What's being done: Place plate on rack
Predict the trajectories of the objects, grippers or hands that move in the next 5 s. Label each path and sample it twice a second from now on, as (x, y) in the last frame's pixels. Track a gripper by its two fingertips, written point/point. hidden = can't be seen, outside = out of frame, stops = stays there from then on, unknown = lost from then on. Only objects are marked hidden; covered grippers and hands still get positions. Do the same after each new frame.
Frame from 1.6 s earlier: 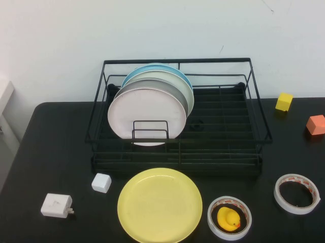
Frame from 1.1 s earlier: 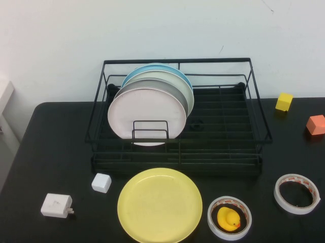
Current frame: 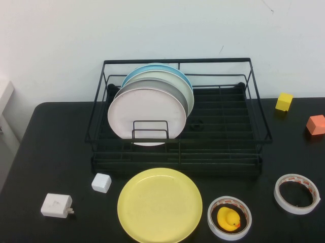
robot's left gripper: outside outside outside outside outside outside (11, 193)/(11, 193) (36, 231)/(36, 231) (36, 240)/(36, 240) outside outside
robot's right gripper: outside outside outside outside outside outside outside (281, 211)/(281, 211) (196, 232)/(196, 232) outside (183, 216)/(200, 223)

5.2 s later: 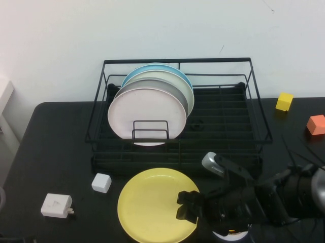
yellow plate: (160, 206) (160, 206) (160, 206) (150, 212) (138, 228) (115, 235) (97, 239) (91, 241) (87, 242) (90, 242) (114, 209)
robot's left gripper: outside outside outside outside outside outside outside outside outside outside (62, 197)/(64, 198)
robot's right gripper: (178, 215)/(195, 222) (185, 214)/(202, 222) (182, 225)/(197, 232) (184, 224)/(189, 224) (179, 229)/(179, 229) (160, 211)/(160, 211) (140, 230)/(141, 230) (137, 226)/(138, 226) (133, 232)/(137, 230) (124, 223)/(141, 215) (170, 117)/(176, 115)

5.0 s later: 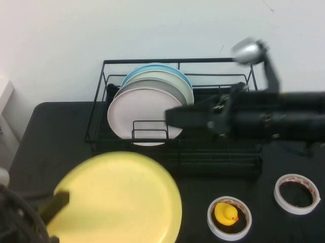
yellow plate: (114, 209) (76, 96) (125, 91) (144, 106) (146, 92) (146, 114) (147, 131) stops
robot's left gripper: (62, 197)/(64, 198) (29, 67)/(32, 70) (100, 57)/(101, 60) (125, 75)/(126, 78) (130, 63)/(130, 65) (133, 79)/(134, 82) (131, 68)/(141, 92) outside (60, 85)/(60, 85) (88, 165)/(88, 166) (89, 172)/(89, 172)
robot's right gripper: (170, 117)/(176, 115) (247, 157)/(247, 157) outside outside outside outside outside outside outside outside outside

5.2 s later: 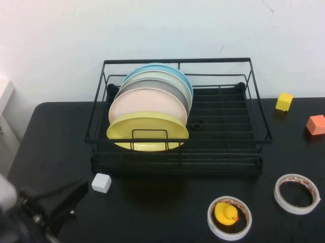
robot's left gripper: (85, 185)/(85, 185) (78, 198)/(79, 198) (57, 185)/(57, 185) outside outside outside outside outside stops

